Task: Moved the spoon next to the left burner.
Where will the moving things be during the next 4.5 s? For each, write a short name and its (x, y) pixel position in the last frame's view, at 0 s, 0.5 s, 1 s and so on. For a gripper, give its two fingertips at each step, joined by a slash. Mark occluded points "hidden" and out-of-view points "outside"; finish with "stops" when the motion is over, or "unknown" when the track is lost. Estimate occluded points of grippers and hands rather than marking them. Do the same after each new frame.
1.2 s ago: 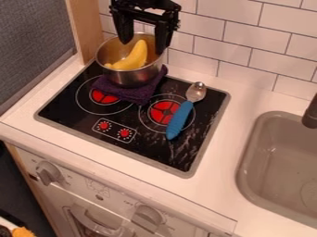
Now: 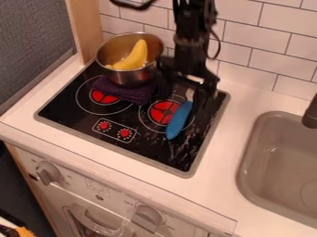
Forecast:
spoon with blue handle: (185, 110) (191, 107) (196, 104) (167, 91) (113, 72) (70, 59) (67, 70) (64, 82) (64, 92) (66, 98)
black robot gripper: (164, 99)/(196, 112) (174, 102)/(199, 113) (184, 105)/(201, 114) (155, 95)/(169, 103) (100, 78)/(113, 84) (55, 66)/(68, 71) (53, 77)/(66, 82) (51, 88)/(64, 94) (46, 81)/(67, 91) (42, 71)/(71, 85)

